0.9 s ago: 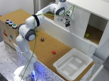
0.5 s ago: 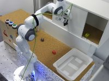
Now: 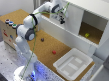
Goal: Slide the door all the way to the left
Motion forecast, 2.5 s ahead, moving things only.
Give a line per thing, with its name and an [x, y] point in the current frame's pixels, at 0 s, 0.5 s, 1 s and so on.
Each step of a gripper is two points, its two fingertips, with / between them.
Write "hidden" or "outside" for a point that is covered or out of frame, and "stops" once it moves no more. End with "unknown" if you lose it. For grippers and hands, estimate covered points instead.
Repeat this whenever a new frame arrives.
white sliding cabinet door: [66, 15] [64, 14] [60, 13] [56, 11] [55, 10] [55, 10]
gripper: [63, 18]/[61, 17] [61, 17]/[59, 16] [57, 15]/[55, 14] [53, 13]/[51, 12] [53, 13]/[49, 12] [51, 12]/[47, 10]

